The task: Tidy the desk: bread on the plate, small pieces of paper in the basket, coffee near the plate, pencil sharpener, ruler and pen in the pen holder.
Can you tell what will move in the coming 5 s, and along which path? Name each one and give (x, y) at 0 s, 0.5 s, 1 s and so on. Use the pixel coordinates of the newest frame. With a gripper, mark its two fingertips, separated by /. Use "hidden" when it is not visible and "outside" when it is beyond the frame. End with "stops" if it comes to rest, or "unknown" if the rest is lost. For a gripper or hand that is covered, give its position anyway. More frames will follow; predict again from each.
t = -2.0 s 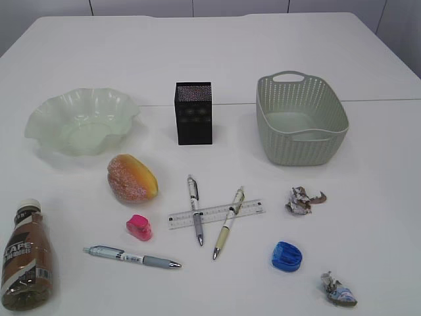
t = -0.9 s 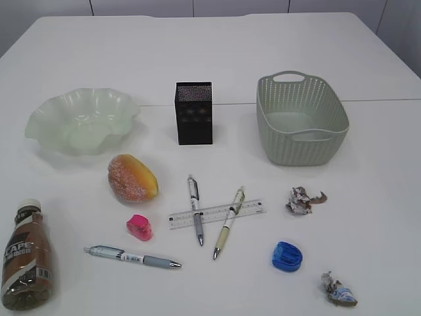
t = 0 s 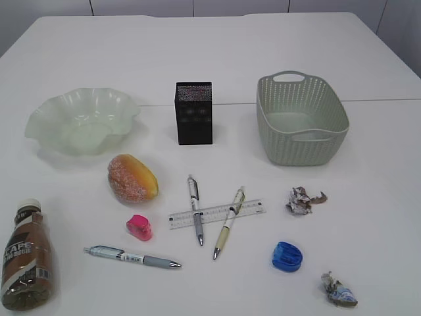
robot's left gripper: outside outside outside outside (59, 87)/(79, 93) (112, 136)/(139, 134) (119, 139)/(152, 123) (105, 164)/(135, 146) (110, 178)/(138, 160) (117, 182)/(144, 164) (123, 178)/(138, 169)

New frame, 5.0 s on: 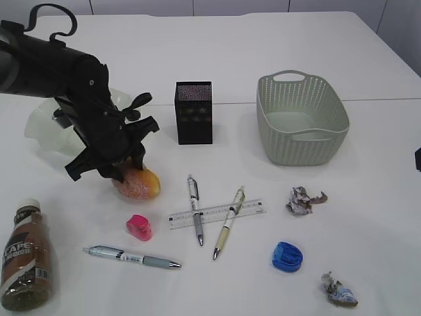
sugared bread roll: (135, 179) (134, 170) (132, 140) (87, 93) (69, 91) (76, 99) (81, 119) (82, 123) stops
robot's left gripper: (123, 178)/(138, 169) (127, 176)/(135, 171) (125, 139)/(132, 134) (79, 82)/(86, 76) (52, 84)/(58, 79) (63, 99)/(77, 88) (57, 104)/(80, 87) (35, 99)/(66, 91) (22, 110)/(55, 109) outside/(31, 87) outside/(4, 90)
robot's right gripper: outside outside outside outside outside outside outside outside outside (416, 192)/outside (418, 207)/outside

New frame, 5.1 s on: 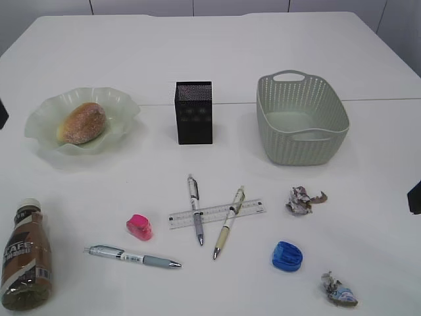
crumpled grey-brown paper: (305, 201) (305, 201) (305, 201) (305, 201) (305, 201) (305, 201) (304, 201) (302, 203) (299, 204) (292, 170) (289, 109)
robot's right gripper: (418, 207)/outside (410, 165)/outside (343, 145)/(387, 148) (296, 171)/(334, 170) (288, 192)/(323, 190) (284, 202)/(318, 199) (285, 201)/(314, 199) (289, 202)/(309, 201) (296, 201)/(303, 200) (291, 176)/(298, 176) (290, 82)/(297, 82)

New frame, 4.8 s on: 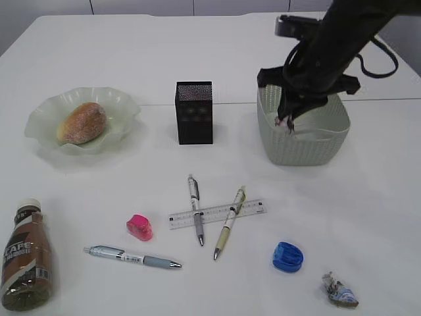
crumpled grey-brown paper: (285, 122) (295, 92) hidden hidden hidden hidden hidden hidden hidden hidden hidden
crumpled blue-grey paper: (339, 290) (339, 290) (339, 290) (339, 290) (339, 290) (339, 290) (339, 290) (339, 290) (339, 290) (336, 277) (333, 259)
robot's right gripper: (282, 117)/(289, 117) (293, 85)/(301, 84) (286, 103)/(319, 101) (302, 109)/(334, 105) (342, 195)/(379, 187) (335, 272)/(368, 259) (330, 283)/(362, 269) (326, 296)/(357, 282) (327, 301)/(351, 290) (331, 296)/(343, 291) (324, 266)/(333, 262)

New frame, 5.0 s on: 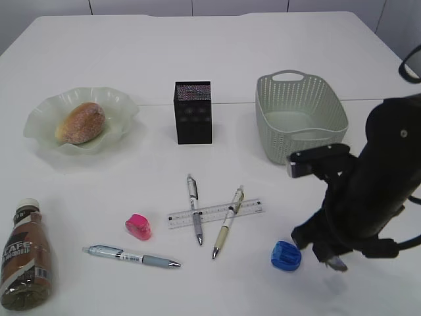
crumpled blue-grey paper: (333, 259) (299, 123) (280, 88) (276, 124) stops
robot's left gripper: outside outside outside outside outside outside outside/(4, 183) outside/(31, 217) (1, 247)/(44, 230) (10, 258)/(47, 243) (13, 256)/(40, 246)
robot's right gripper: (324, 266)/(333, 262) (291, 116)/(301, 116) (273, 73)/(296, 72) (292, 104)/(324, 102) (313, 117)/(349, 112) (380, 213)/(420, 202) (395, 230)/outside (395, 230)/outside (395, 230)/outside (394, 228)/outside (391, 224)/outside

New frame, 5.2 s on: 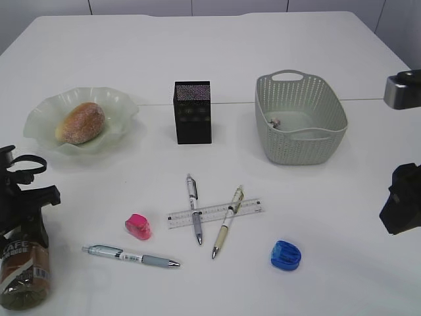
brown coffee bottle: (26, 257) (8, 219) (1, 172) hidden (13, 82) (60, 100) (75, 116) (87, 132) (100, 148) stops
robot's left gripper: (14, 257)/(41, 246) outside/(21, 213) outside outside outside/(9, 68) (53, 97)/(75, 102) (80, 121)/(100, 126) (96, 152)/(114, 156) (96, 152)/(116, 157) (89, 141)/(115, 149) (80, 89)/(110, 101)
robot's right gripper: (392, 225)/outside (392, 225)/outside (392, 226)/outside (395, 229)/outside (394, 229)/outside (392, 226)/outside (387, 217)/outside (383, 211)/(420, 198) (382, 208)/(419, 195) (384, 206)/outside (384, 204)/outside

